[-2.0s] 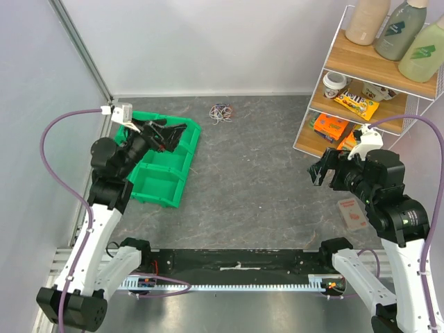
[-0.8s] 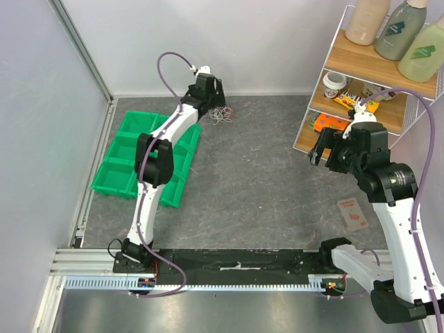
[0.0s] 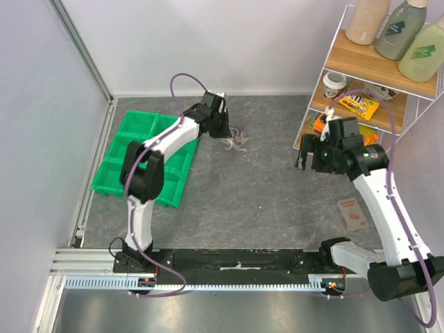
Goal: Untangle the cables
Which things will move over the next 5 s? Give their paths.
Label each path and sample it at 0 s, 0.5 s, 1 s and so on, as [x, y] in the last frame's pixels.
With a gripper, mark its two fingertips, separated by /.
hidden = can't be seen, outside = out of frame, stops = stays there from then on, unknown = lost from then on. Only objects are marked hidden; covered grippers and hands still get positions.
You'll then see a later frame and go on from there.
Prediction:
orange cable: [239, 137] [242, 204] [243, 214] [243, 214] [245, 206] [255, 175] [270, 171] [266, 181] [257, 185] [256, 182] [256, 182]
white cable: [234, 141] [236, 213] [236, 223] [236, 223] [240, 219] [260, 199] [270, 189] [259, 188] [254, 193] stops
white cable: [234, 142] [237, 214] [237, 225] [237, 225] [242, 220] [261, 199] [270, 190] [259, 189] [255, 193] stops
purple cable: [237, 138] [239, 208] [239, 218] [239, 218] [244, 213] [262, 191] [273, 183] [266, 186] [264, 194] stops
robot's left gripper: [231, 137]/[231, 137] [229, 205]/[237, 205] [227, 208]/[234, 207] [227, 210]/[232, 209] [231, 208]/[231, 208] [229, 168]/[229, 168] [185, 113]/[185, 113] [224, 123]/[232, 126] [242, 176]/[247, 179] [241, 203]/[251, 207] [247, 201]/[250, 202]
robot's right gripper: [297, 166]/[320, 168] [275, 189]/[292, 189] [256, 211]/[266, 207] [250, 215]/[256, 213] [251, 216]/[251, 216] [275, 183]/[275, 183] [297, 173]/[297, 173] [273, 171]/[273, 171] [263, 174]/[263, 174] [263, 169]/[263, 169] [263, 169]/[263, 169]

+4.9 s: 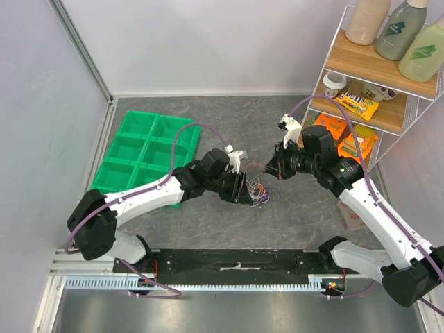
orange cable: [256, 182] [253, 176] [246, 177] [236, 165] [222, 148] [231, 145] [230, 155] [245, 163] [244, 176] [227, 152] [224, 146]
white cable: [254, 191] [255, 194] [255, 196] [255, 196] [247, 195] stops
white cable: [255, 192] [255, 194] [255, 197] [255, 197] [248, 196] stops
purple cable: [264, 195] [266, 196] [262, 199] [262, 200] [258, 203] stops
robot's left gripper: [247, 201]/[252, 203] [238, 191]/[238, 191] [220, 166]/[220, 166] [208, 129]/[208, 129] [205, 116]/[205, 116] [209, 113]/[209, 113] [220, 119]/[220, 119] [231, 126]/[231, 126] [225, 119]/[225, 119] [207, 88]/[207, 88] [200, 79]/[200, 79]
robot's right gripper: [263, 169]/[263, 169] [262, 171]/[262, 171] [255, 193]/[267, 190] [255, 195]/[268, 193] [256, 189]/[266, 187] [247, 189]/[255, 186] [245, 162]/[255, 150] [231, 146]/[238, 136] [238, 162]/[238, 162] [241, 180]/[241, 180] [247, 183]/[249, 182]

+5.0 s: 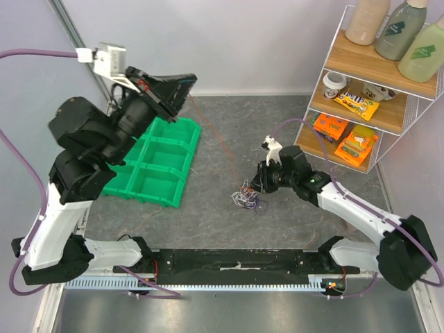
orange cable: [223, 146] [186, 142] [206, 132] [179, 162] [170, 151] [169, 155] [165, 158] [161, 156] [157, 157] [157, 173] [162, 181]
robot's left gripper: [195, 74]/[195, 74] [179, 60]/[179, 60] [169, 88]/[169, 88] [153, 109]/[153, 109] [140, 113]/[140, 113] [136, 118]/[136, 118] [129, 122]/[129, 122] [130, 102]/[130, 102] [125, 117]/[125, 117] [135, 141]/[135, 141] [150, 177]/[150, 177]
robot's right gripper: [249, 187]/[251, 186] [253, 188]/[261, 185] [257, 180]/[268, 176] [258, 180]/[270, 176] stops

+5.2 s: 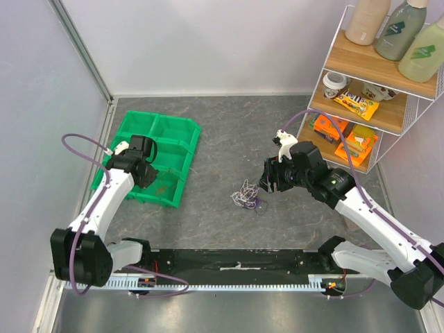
white cable: [245, 195] [245, 195] [245, 195] [245, 195] [245, 194] [234, 177] [228, 165] [230, 163] [232, 161] [232, 162] [233, 170]
white cable: [246, 196] [246, 196] [246, 196] [246, 196] [246, 195] [235, 180] [229, 169] [231, 167] [233, 165] stops
purple cable: [256, 205] [256, 205] [256, 205] [256, 204] [254, 203] [238, 200] [228, 199] stops
robot's left gripper: [151, 181]/[151, 181] [141, 188]/[154, 174] [202, 176]/[211, 172] [229, 197]/[239, 196] [236, 198]/[236, 198] [230, 161]/[230, 161] [222, 107]/[222, 107] [233, 107]/[233, 107] [234, 113]/[234, 113] [233, 115]/[233, 115] [217, 121]/[233, 119]
robot's right gripper: [259, 183]/[271, 179] [258, 190]/[271, 185] [252, 202]/[263, 198] [252, 205]/[261, 202] [251, 205]/[261, 203] [262, 200]/[262, 200] [262, 191]/[272, 189] [242, 139]/[253, 134] [244, 138]/[255, 136] [238, 142]/[247, 138] [238, 145]/[238, 145]

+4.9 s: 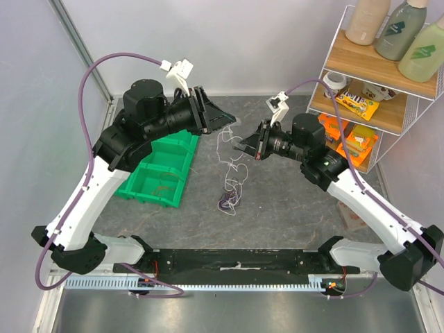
white cable: [232, 169] [238, 179] [240, 184] [240, 186] [240, 187] [230, 182] [222, 146] [199, 129] [253, 139] [235, 142] [257, 151]
white cable: [233, 169] [242, 165] [245, 164] [246, 164] [246, 162] [288, 148] [270, 180] [267, 207] stops
purple cable: [227, 201] [228, 201] [228, 201] [228, 201] [228, 201] [235, 198] [233, 203] [227, 208] stops
robot's left gripper: [227, 118]/[235, 118] [225, 153]/[235, 152] [233, 162]/[238, 171] [238, 159]/[245, 167] [243, 171]/[243, 171] [215, 171]/[215, 171] [202, 94]/[202, 94] [213, 44]/[213, 44] [232, 64]/[232, 64] [244, 76]/[244, 76] [247, 79]/[247, 79]
robot's right gripper: [235, 145]/[235, 145] [245, 134]/[245, 134] [243, 134]/[243, 134] [243, 134]/[243, 134] [244, 129]/[244, 129] [337, 70]/[337, 70] [306, 148]/[306, 148] [279, 178]/[300, 174] [260, 112]/[276, 91] [243, 99]/[248, 84] [235, 106]/[234, 95]

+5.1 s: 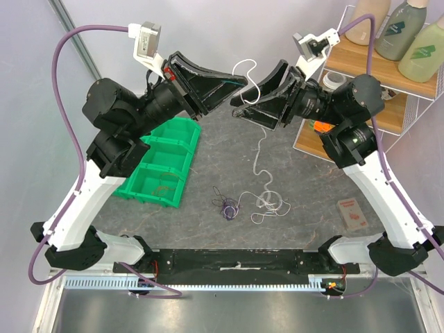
white cable: [262, 153] [247, 142] [237, 138] [229, 132] [204, 115] [198, 119] [168, 126] [137, 125] [149, 115] [159, 119] [148, 130]
robot's left gripper: [247, 79]/[247, 79] [233, 64]/[233, 64] [217, 44]/[217, 44] [193, 28]/[193, 28] outside [137, 0]/[137, 0] outside outside outside outside [100, 9]/[100, 9]
robot's right gripper: [233, 108]/[232, 99] [233, 134]/[233, 134] [226, 157]/[226, 157] [223, 172]/[223, 172] [231, 201]/[231, 201] [229, 198]/[229, 198] [236, 208]/[242, 203] [236, 197]/[248, 186] [240, 194]/[253, 183] stops

